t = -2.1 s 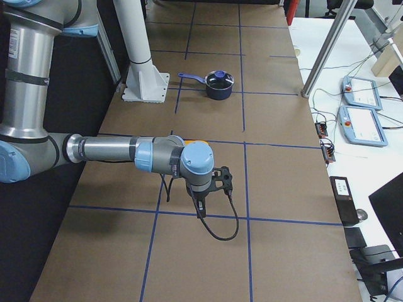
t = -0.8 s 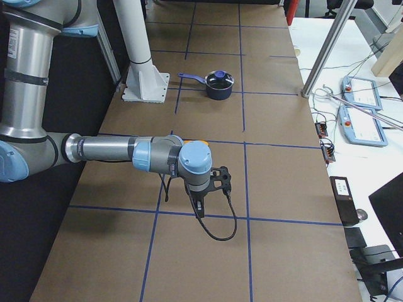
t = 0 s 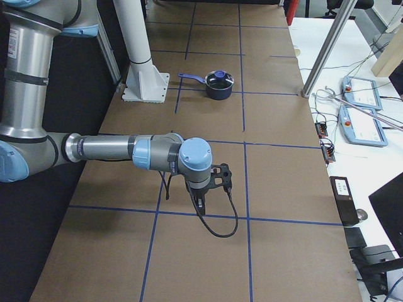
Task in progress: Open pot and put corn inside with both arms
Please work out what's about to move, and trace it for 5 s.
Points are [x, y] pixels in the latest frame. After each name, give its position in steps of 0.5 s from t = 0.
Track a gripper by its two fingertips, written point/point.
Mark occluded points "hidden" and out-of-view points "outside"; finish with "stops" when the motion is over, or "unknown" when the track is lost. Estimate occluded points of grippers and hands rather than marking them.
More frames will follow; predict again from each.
glass lid with blue knob: [220, 79] [220, 79] [220, 79] [220, 79] [220, 79] [220, 79] [220, 79] [220, 79] [220, 79] [218, 72] [217, 64]
right gripper: outside outside outside [218, 8]/[218, 6] [218, 29]/[218, 27] [217, 51]/[218, 48] [217, 73]/[218, 70] [218, 75]/[219, 72] [219, 77]/[220, 74] [218, 70]/[218, 67] [216, 63]/[216, 59]

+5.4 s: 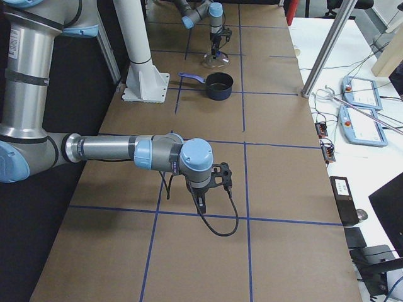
yellow corn cob: hidden hidden hidden hidden [196, 144] [196, 144] [196, 144] [199, 128] [208, 93] [215, 82] [217, 80]
left gripper: [201, 214]/[201, 211] [202, 211]/[202, 209] [203, 193]/[203, 190] [203, 173]/[203, 169] [203, 155]/[204, 151] [200, 153]/[200, 148] [196, 151]/[197, 146] [198, 133]/[198, 128] [206, 98]/[207, 93] [212, 86]/[213, 82] [216, 100]/[216, 96]
right gripper: [215, 57]/[215, 54] [213, 59]/[214, 56] [212, 50]/[212, 47] [211, 40]/[211, 37] [210, 31]/[210, 28] [210, 30]/[210, 28] [210, 30]/[210, 27] [209, 29]/[209, 26] [209, 28]/[209, 25] [209, 28]/[209, 26] outside

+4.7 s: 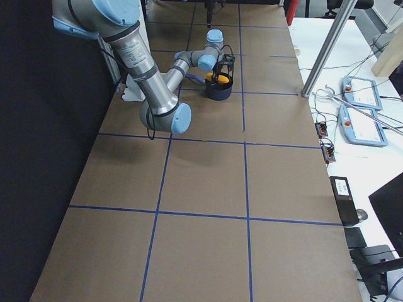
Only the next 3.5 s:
yellow corn cob: [217, 78] [217, 81] [217, 84] stops
left gripper: [215, 82]/[215, 77] [216, 111]/[217, 107] [217, 141]/[218, 137] [217, 170]/[217, 166] [210, 195]/[210, 192] [204, 220]/[204, 217] stops

